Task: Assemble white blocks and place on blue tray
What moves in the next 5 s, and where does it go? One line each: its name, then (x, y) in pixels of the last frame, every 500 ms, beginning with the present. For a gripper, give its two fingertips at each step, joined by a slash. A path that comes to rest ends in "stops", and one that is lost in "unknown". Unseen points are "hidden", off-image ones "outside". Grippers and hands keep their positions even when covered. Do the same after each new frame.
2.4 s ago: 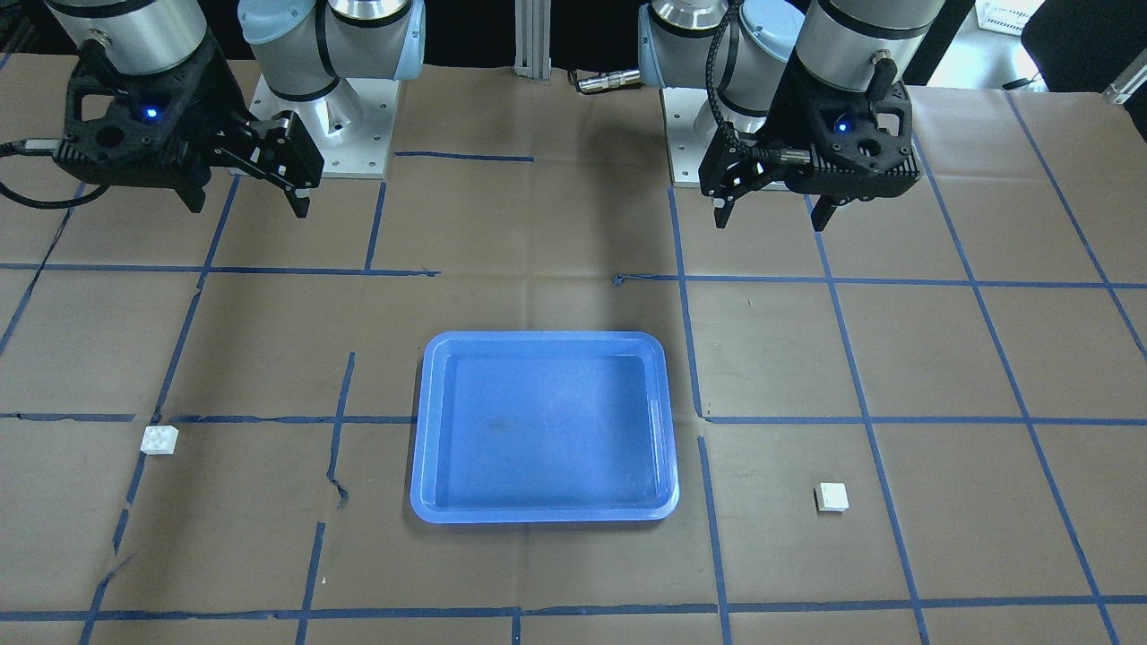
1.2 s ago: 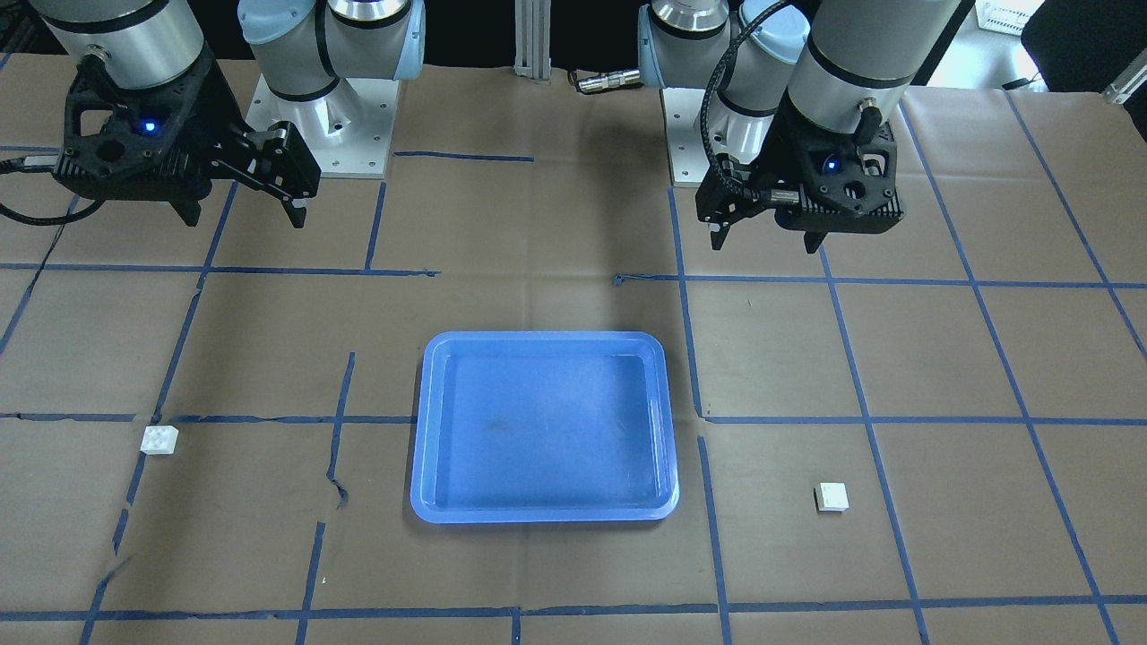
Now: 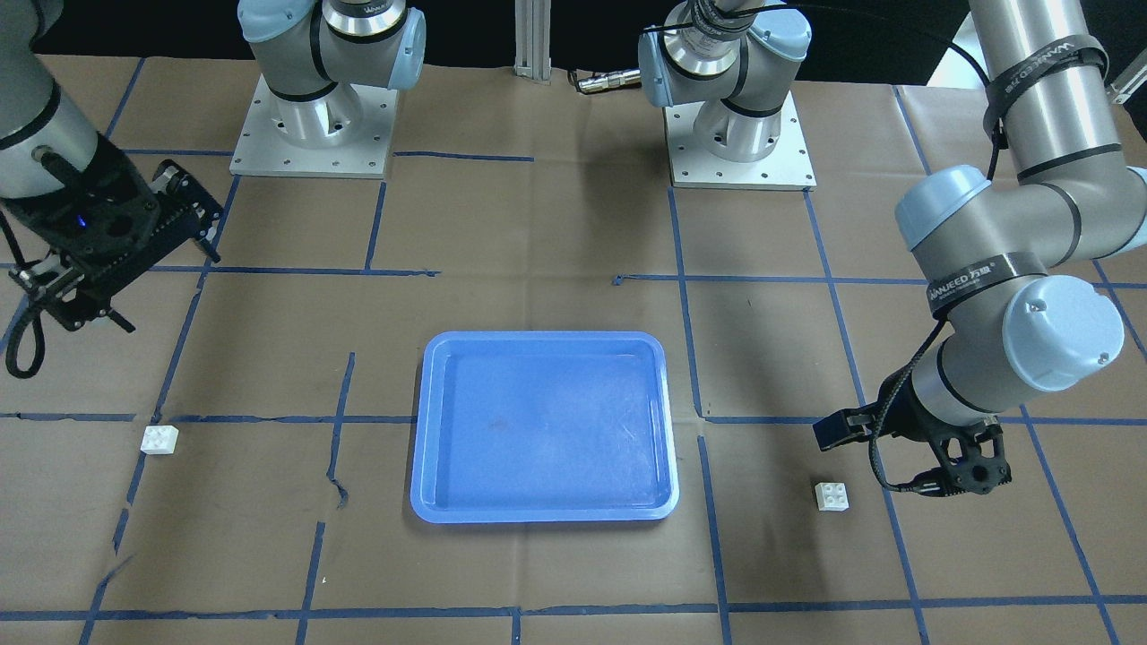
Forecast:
small white block: (832, 496) (832, 496) (832, 496) (831, 497) (807, 494) (730, 474) (653, 454) (604, 433) (572, 412) stops
robot's left gripper: (886, 430)/(821, 441) (865, 484)/(800, 470) (855, 497)/(793, 481) (857, 502)/(800, 487) (839, 501)/(813, 494) (800, 506)/(775, 495) (682, 476)/(663, 456) (581, 429)/(576, 405) (572, 417)/(569, 394) (568, 427)/(565, 401) (573, 434)/(564, 374)
robot's right gripper: (213, 260)/(134, 322) (103, 327)/(60, 408) (83, 377)/(53, 455) (121, 406)/(101, 478) (153, 411)/(135, 478) (158, 412)/(139, 475) (160, 408)/(142, 471) (174, 406)/(159, 461) (172, 413)/(160, 460) (171, 422)/(162, 455) (164, 427)/(157, 451)

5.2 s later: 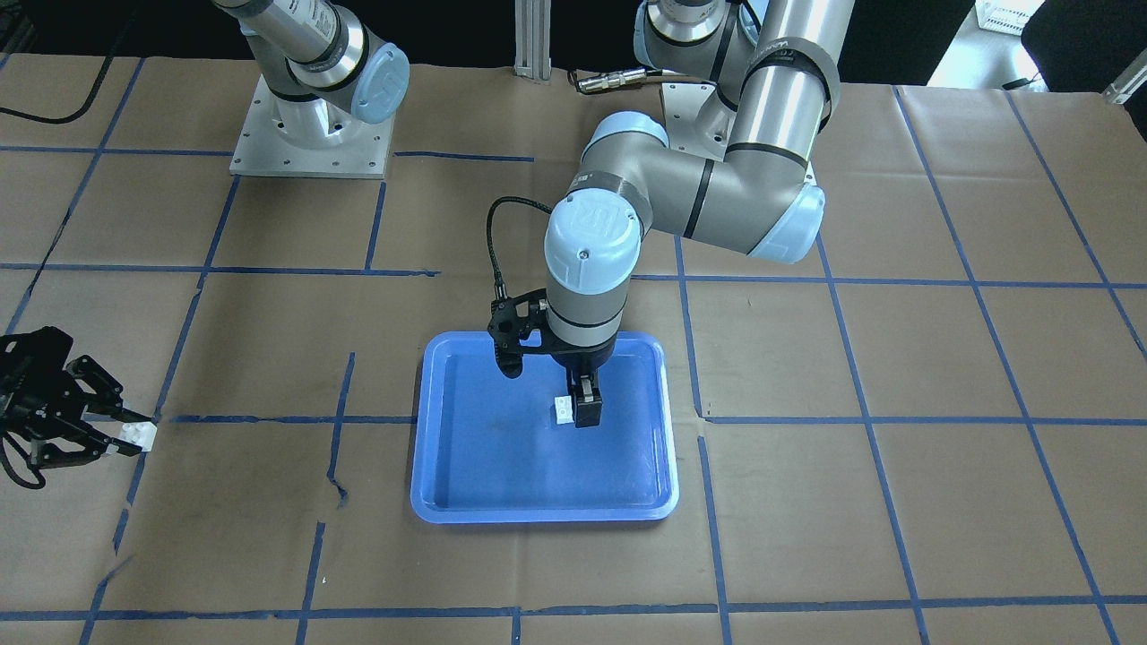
small white block: (138, 435) (201, 418) (264, 400) (342, 398) (427, 405) (513, 412) (522, 411) (529, 410) (535, 409) (541, 408) (545, 407)
robot's left gripper: (579, 413)/(569, 352) (612, 312)/(596, 247) (660, 261)/(619, 201) (733, 252)/(654, 218) (774, 221)/(686, 212) (784, 206)/(698, 201) (789, 204)/(702, 200) stops
robot's right gripper: (150, 426)/(142, 450) (159, 403)/(151, 428) (250, 389)/(245, 415) (371, 381)/(368, 408) (481, 381)/(477, 406) (524, 400)/(520, 424) (536, 398)/(532, 422) (542, 396)/(540, 419) (543, 397)/(542, 420) (543, 399)/(543, 422) (551, 394)/(551, 416)

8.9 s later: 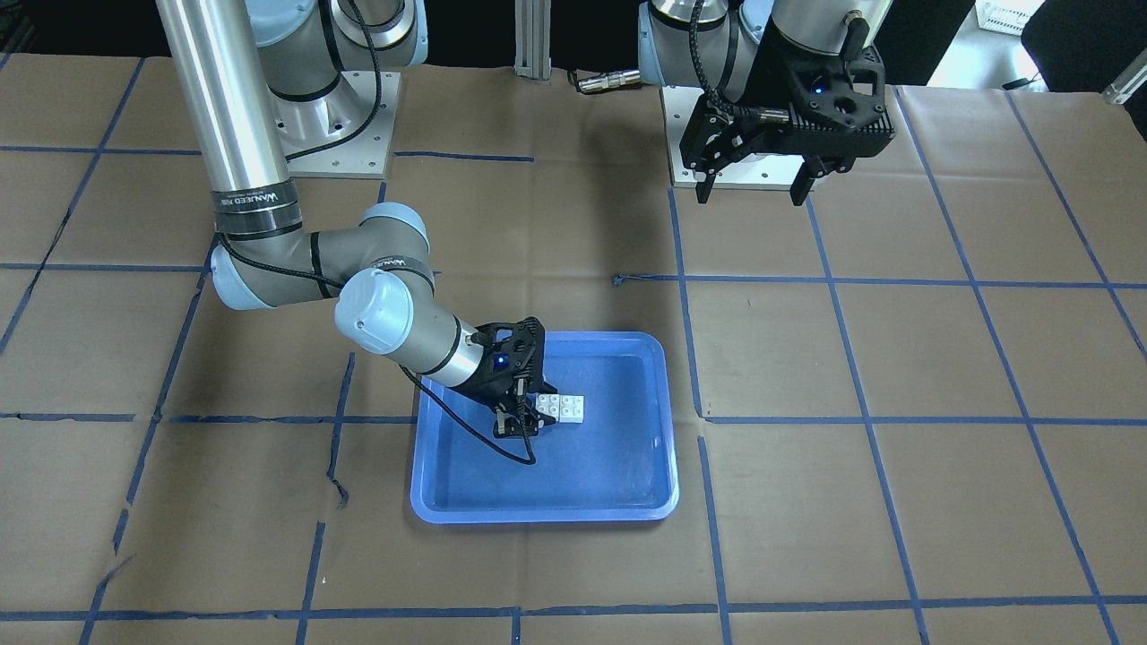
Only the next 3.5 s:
robot's right gripper: (554, 395)/(552, 422) (552, 380)/(548, 435) (538, 386)/(529, 448) (473, 376)/(448, 440) (413, 349)/(361, 404) (366, 311)/(288, 335) (349, 266)/(263, 273) (330, 235)/(240, 238)

